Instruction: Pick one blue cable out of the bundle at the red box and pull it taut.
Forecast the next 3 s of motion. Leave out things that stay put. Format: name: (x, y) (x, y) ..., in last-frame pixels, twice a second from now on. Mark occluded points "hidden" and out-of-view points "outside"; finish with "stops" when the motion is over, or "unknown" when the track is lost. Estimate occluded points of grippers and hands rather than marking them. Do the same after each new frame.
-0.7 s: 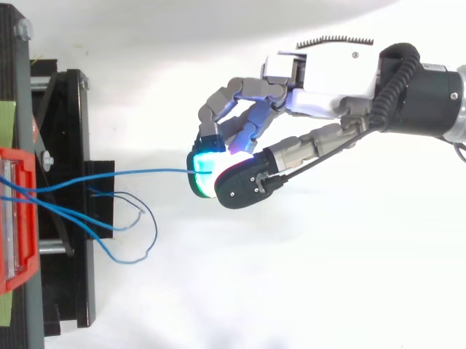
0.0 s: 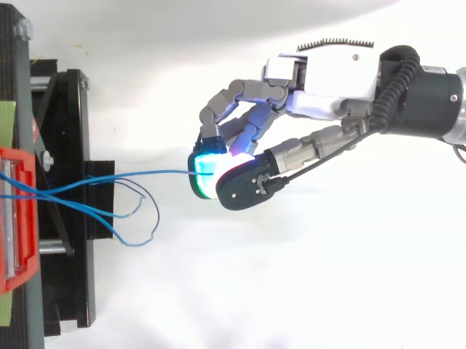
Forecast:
blue cable: (104, 222) (104, 218) (105, 214) stops

